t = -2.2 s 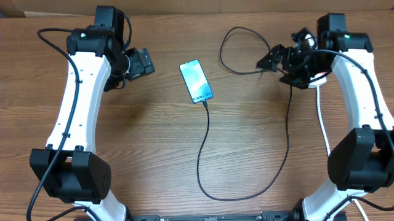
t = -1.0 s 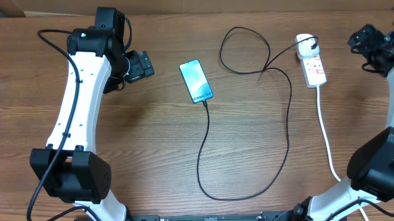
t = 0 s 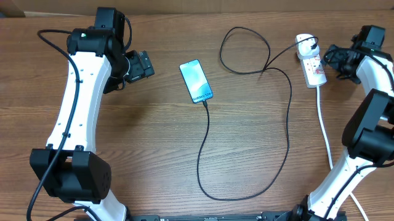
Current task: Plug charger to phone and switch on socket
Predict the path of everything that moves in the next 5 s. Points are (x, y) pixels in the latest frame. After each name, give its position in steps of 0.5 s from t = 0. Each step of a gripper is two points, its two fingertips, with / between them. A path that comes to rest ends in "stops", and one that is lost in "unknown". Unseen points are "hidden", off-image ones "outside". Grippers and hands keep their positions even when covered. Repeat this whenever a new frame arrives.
robot's right gripper: (325, 59)/(349, 72) (320, 55)/(343, 68) (320, 55)/(343, 68) (318, 58)/(341, 71) (319, 57)/(342, 69) (319, 57)/(341, 70) (319, 58)/(341, 71) stops

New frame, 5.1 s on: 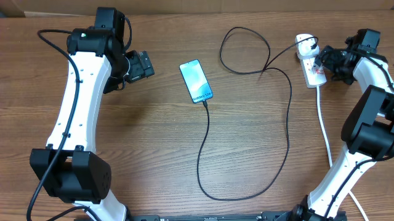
robot's right gripper: (317, 59)/(339, 72) (326, 44)/(350, 57) (363, 22)/(391, 45) (367, 24)/(393, 49) (342, 42)/(364, 63) (335, 51)/(356, 70) (324, 53)/(343, 72) (319, 59)/(338, 77) stops

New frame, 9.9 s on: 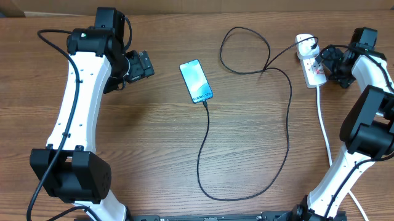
robot's right gripper: (319, 60)/(337, 77) (318, 60)/(337, 77) (317, 59)/(335, 77) (324, 54)/(343, 72) (322, 56)/(341, 74) (321, 56)/(340, 74) (321, 55)/(340, 73) (318, 57)/(337, 75) stops

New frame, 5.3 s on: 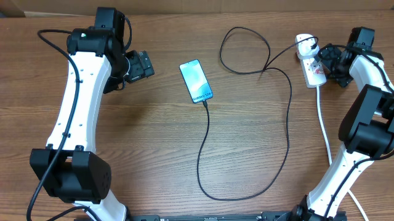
robot's right gripper: (317, 59)/(336, 77) (317, 59)/(335, 76) (316, 60)/(335, 78) (342, 33)/(365, 54) (362, 46)/(388, 75) (357, 75)/(385, 104) (350, 104)/(379, 135) (345, 104)/(374, 134) (338, 97)/(370, 124) (339, 117)/(376, 139) (318, 120)/(353, 132)

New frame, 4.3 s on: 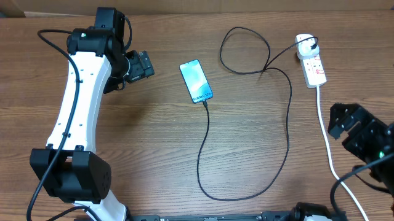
robot's right gripper: (335, 110)/(371, 132) (333, 122)/(370, 138) (298, 124)/(330, 129) (290, 127)/(322, 128) (289, 122)/(321, 120) (294, 118)/(328, 116) (292, 118)/(326, 116) (284, 123)/(315, 123) stops

